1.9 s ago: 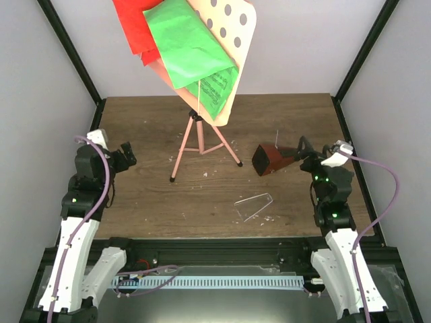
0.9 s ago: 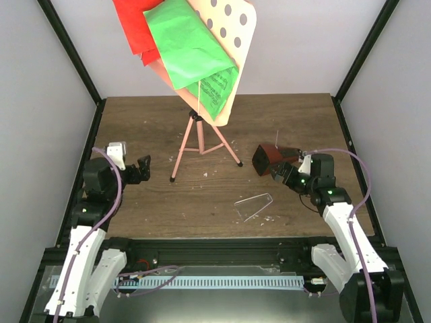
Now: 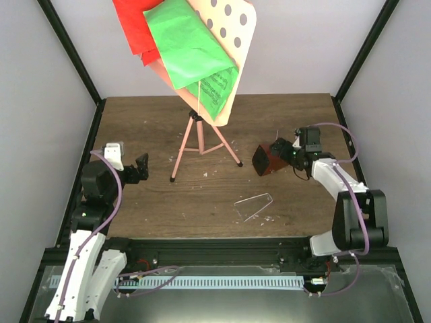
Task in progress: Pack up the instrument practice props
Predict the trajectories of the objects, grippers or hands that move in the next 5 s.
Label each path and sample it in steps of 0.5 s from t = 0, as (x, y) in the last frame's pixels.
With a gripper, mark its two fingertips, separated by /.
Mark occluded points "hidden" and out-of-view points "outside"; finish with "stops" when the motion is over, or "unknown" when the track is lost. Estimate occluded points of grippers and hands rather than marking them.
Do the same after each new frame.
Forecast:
reddish-brown metronome: (273, 158) (267, 157) (266, 157) (265, 157) (265, 157) (265, 157) (259, 165) (259, 173) (253, 183) (233, 194) (217, 201)
robot's left gripper: (122, 154)/(147, 154) (123, 155)/(148, 155) (122, 155)/(148, 155) (121, 155)/(147, 154) (121, 155)/(147, 154) (120, 155)/(146, 154) (120, 155)/(146, 154) (120, 155)/(146, 154) (120, 155)/(146, 154) (132, 158)/(152, 154) (161, 185)/(172, 180)
robot's right gripper: (271, 147)/(290, 157) (264, 139)/(279, 147) (269, 135)/(288, 143) (259, 131)/(275, 134) (250, 135)/(260, 134) (247, 142)/(251, 142) (248, 148)/(248, 148) (246, 159)/(246, 159) (246, 162)/(246, 162) (226, 169)/(226, 169) (207, 185)/(207, 185)

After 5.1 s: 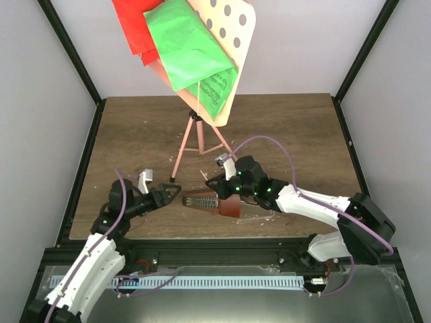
reddish-brown metronome: (214, 203) (213, 202) (213, 202) (214, 201) (215, 198) (213, 194) (210, 191) stops
robot's left gripper: (171, 193)/(181, 188) (179, 198)/(188, 195) (183, 193)/(193, 194) (190, 192)/(194, 194) (192, 187)/(194, 188) (191, 168)/(196, 170) (195, 172)/(201, 178) (202, 175)/(207, 183) (193, 162)/(207, 181) (170, 175)/(191, 179) (181, 200)/(193, 195)
robot's right gripper: (206, 183)/(206, 183) (206, 182)/(206, 182) (205, 181)/(205, 181) (206, 177)/(206, 177) (207, 177)/(209, 176) (217, 170)/(236, 162) (233, 185)/(254, 182) (233, 192)/(254, 191) (233, 190)/(252, 188) (233, 188)/(252, 185) (223, 195)/(236, 194)

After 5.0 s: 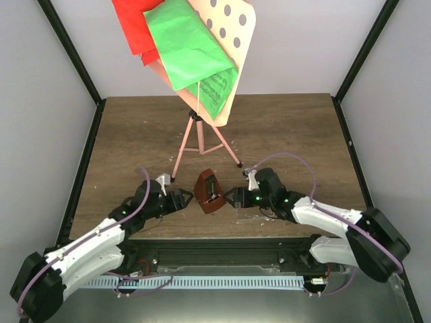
robot's left gripper: (180, 200)/(193, 195) (188, 197)/(196, 193) (186, 191)/(192, 188) (182, 182)/(188, 179) (201, 181)/(206, 180) (169, 135)/(187, 137) (148, 146)/(173, 151) stops
robot's right gripper: (224, 196)/(237, 195) (217, 196)/(223, 194) (211, 198)/(216, 196) (215, 202)/(221, 199) (225, 200)/(234, 195) (229, 188)/(243, 177) (212, 185)/(224, 165) (203, 191)/(214, 168) (205, 190)/(218, 170) (208, 188)/(218, 174) (210, 187)/(219, 176)

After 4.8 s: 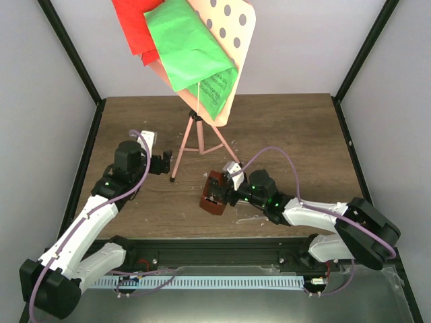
robot's left gripper: (146, 146)/(171, 151) (145, 146)/(170, 151) (145, 146)/(170, 151) (145, 146)/(170, 151) (145, 146)/(170, 151) (145, 146)/(170, 151) (146, 146)/(171, 151) (146, 146)/(171, 151) (146, 146)/(171, 151) (148, 147)/(173, 152) (177, 154)/(195, 168)
robot's right gripper: (209, 187)/(219, 176) (211, 187)/(220, 176) (211, 187)/(221, 176) (211, 185)/(222, 174) (210, 185)/(223, 173) (211, 183)/(223, 173) (211, 182)/(223, 173) (210, 179)/(223, 171) (209, 179)/(224, 169) (211, 178)/(230, 164) (232, 179)/(251, 169)

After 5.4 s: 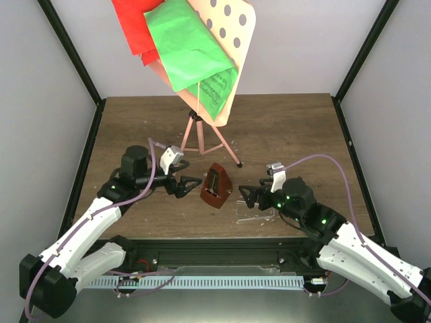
reddish-brown metronome: (216, 186) (216, 186) (216, 186) (216, 186) (216, 186) (217, 185) (217, 184) (223, 191) stops
robot's left gripper: (190, 164)/(201, 181) (194, 169)/(205, 189) (202, 165)/(212, 182) (210, 170)/(218, 186) (209, 169)/(217, 181) (211, 170)/(216, 179) (211, 170)/(216, 178) (218, 180)/(224, 195) (203, 174)/(214, 182) (205, 190)/(214, 191) (212, 202)/(220, 203)
robot's right gripper: (240, 186)/(260, 180) (246, 180)/(267, 178) (247, 179)/(266, 180) (245, 184)/(264, 185) (245, 183)/(264, 184) (244, 183)/(262, 185) (243, 183)/(261, 186) (237, 187)/(249, 189) (238, 188)/(247, 190) (238, 190)/(247, 192) (233, 189)/(241, 190)

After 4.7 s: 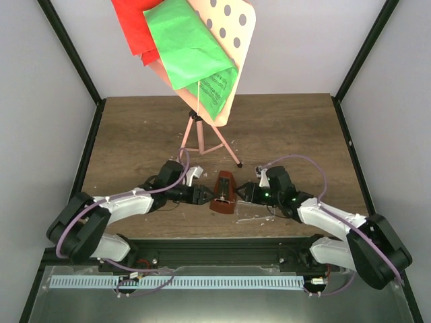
clear plastic metronome cover: (255, 211) (255, 211) (255, 211) (255, 211) (255, 211) (254, 211) (254, 211) (253, 209) (261, 196) (254, 181) (245, 179)
robot's left gripper: (207, 195)/(216, 196) (210, 206)/(219, 207) (199, 188)/(211, 196) (242, 205)/(250, 219) (246, 212)/(252, 223) (240, 215)/(245, 223) (240, 217)/(243, 222) (243, 220)/(243, 220) (247, 213)/(247, 213) (241, 198)/(241, 198) (235, 199)/(235, 199)
robot's right gripper: (236, 190)/(245, 192) (230, 187)/(237, 188) (240, 174)/(255, 176) (268, 173)/(285, 181) (271, 174)/(288, 182) (267, 179)/(283, 188) (267, 181)/(282, 190) (267, 180)/(283, 189) (275, 168)/(291, 176) (274, 157)/(287, 155) (262, 170)/(264, 162)

